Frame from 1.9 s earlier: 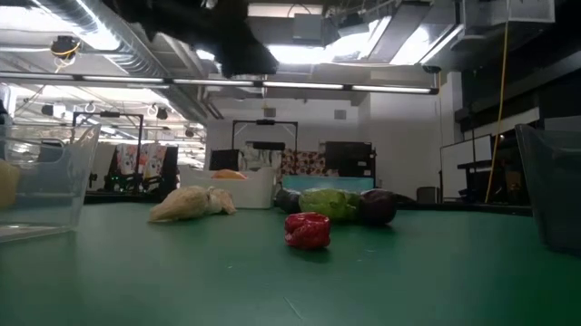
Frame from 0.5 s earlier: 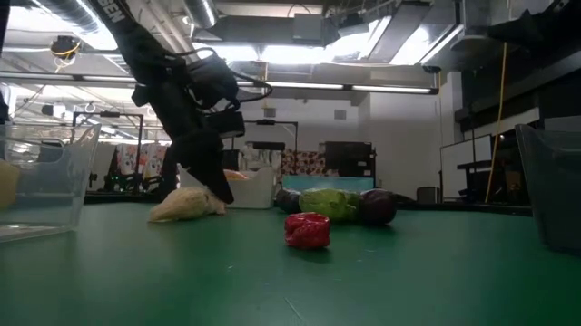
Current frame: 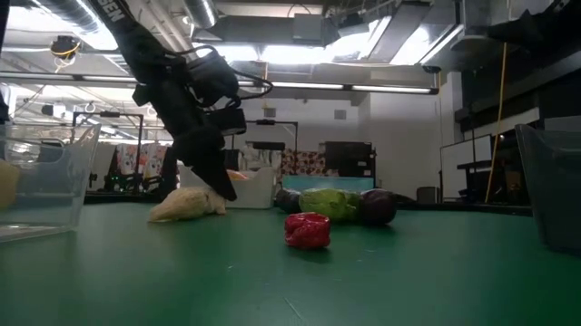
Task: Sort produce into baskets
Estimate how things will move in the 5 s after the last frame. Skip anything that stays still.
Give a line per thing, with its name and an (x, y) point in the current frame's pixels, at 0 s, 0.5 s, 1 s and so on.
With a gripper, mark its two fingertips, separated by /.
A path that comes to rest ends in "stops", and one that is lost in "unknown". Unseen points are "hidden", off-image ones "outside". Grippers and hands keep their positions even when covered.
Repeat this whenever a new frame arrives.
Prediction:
small pale garlic bulb: (212, 202) (212, 202) (213, 202) (213, 202) (213, 202) (213, 202) (211, 202) (209, 202) (247, 161) (306, 133) (302, 153)
robot's left gripper: (233, 203)/(233, 203) (246, 191)/(246, 191) (242, 164)/(242, 163) (228, 164)/(216, 165) (242, 170)/(226, 175) (233, 211)/(215, 217) (228, 213)/(213, 218) (221, 216)/(219, 216) (273, 173)/(273, 173) (322, 123)/(323, 123) (323, 126)/(327, 125)

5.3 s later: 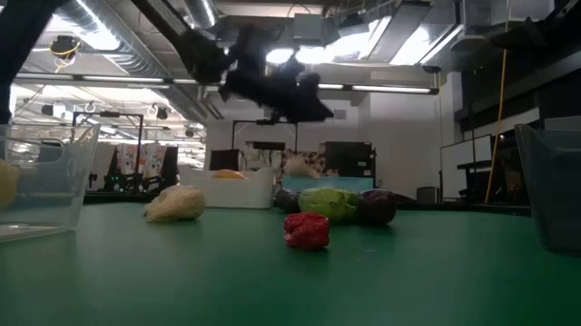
robot's left gripper: (327, 120)/(335, 117) (293, 83)/(295, 78) (331, 153)/(339, 153) (336, 179)/(343, 180) (336, 197)/(343, 199) (336, 198)/(337, 198) (336, 194)/(336, 194) (334, 162)/(334, 162) (325, 171)/(326, 175) (332, 161)/(329, 164) (333, 188)/(329, 192)
robot's right gripper: outside/(503, 35) outside/(506, 39) outside/(505, 38) outside/(507, 42) outside/(507, 42) outside/(508, 41) outside/(508, 42) outside/(508, 42) outside/(510, 45) stops

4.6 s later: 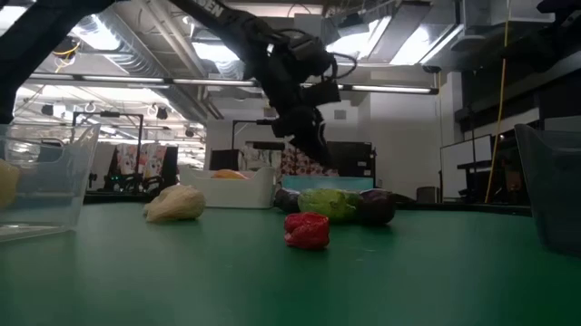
long dark eggplant: (307, 201) (307, 201) (305, 200) (302, 199) (301, 200) (293, 200) (287, 200) stops
robot's left gripper: (332, 164)/(329, 167) (336, 187)/(332, 192) (348, 189)/(347, 190) (346, 201)/(351, 201) (323, 177)/(329, 180) (299, 188)/(303, 190) (289, 186)/(292, 187) (296, 185)/(301, 186) (301, 184)/(306, 185) (269, 185)/(279, 188) (271, 200)/(281, 202)

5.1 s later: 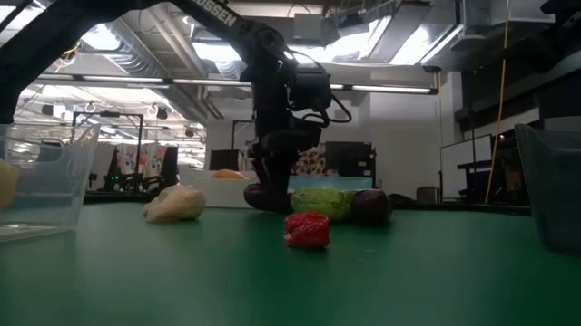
long dark eggplant: (283, 199) (296, 174) (352, 96) hidden hidden hidden hidden hidden hidden hidden hidden
robot's left gripper: (272, 200)/(281, 202) (276, 184)/(281, 185) (371, 79)/(379, 68) outside outside outside outside (516, 5)/outside (330, 128)/(352, 128) (299, 180)/(322, 181) (285, 188)/(309, 191)
robot's right gripper: outside/(513, 48) outside/(513, 48) (547, 1)/(507, 50) (536, 5)/(502, 51) stops

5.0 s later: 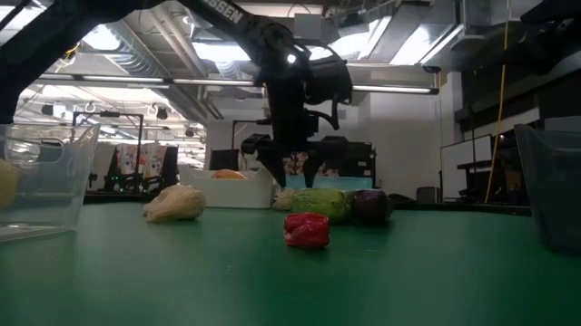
robot's left gripper: (285, 188)/(309, 191) (282, 197)/(305, 202) (291, 199)/(305, 202) (289, 195)/(299, 199) (283, 185)/(283, 186) (291, 191)/(291, 191) (317, 188)/(317, 188) (296, 166)/(296, 166) (298, 167)/(309, 169) (283, 177)/(312, 185) (278, 199)/(306, 209)

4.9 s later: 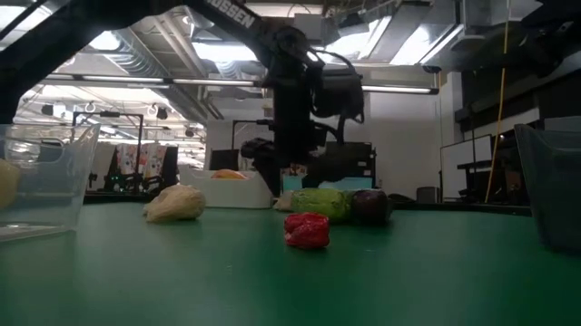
robot's left gripper: (278, 197)/(306, 207) (279, 203)/(304, 212) (286, 206)/(297, 210) (297, 198)/(302, 200) (318, 166)/(319, 166) (310, 171)/(329, 173) (311, 192)/(341, 194) (307, 210)/(337, 215) (314, 203)/(343, 210) (313, 204)/(343, 208) (316, 209)/(339, 211)

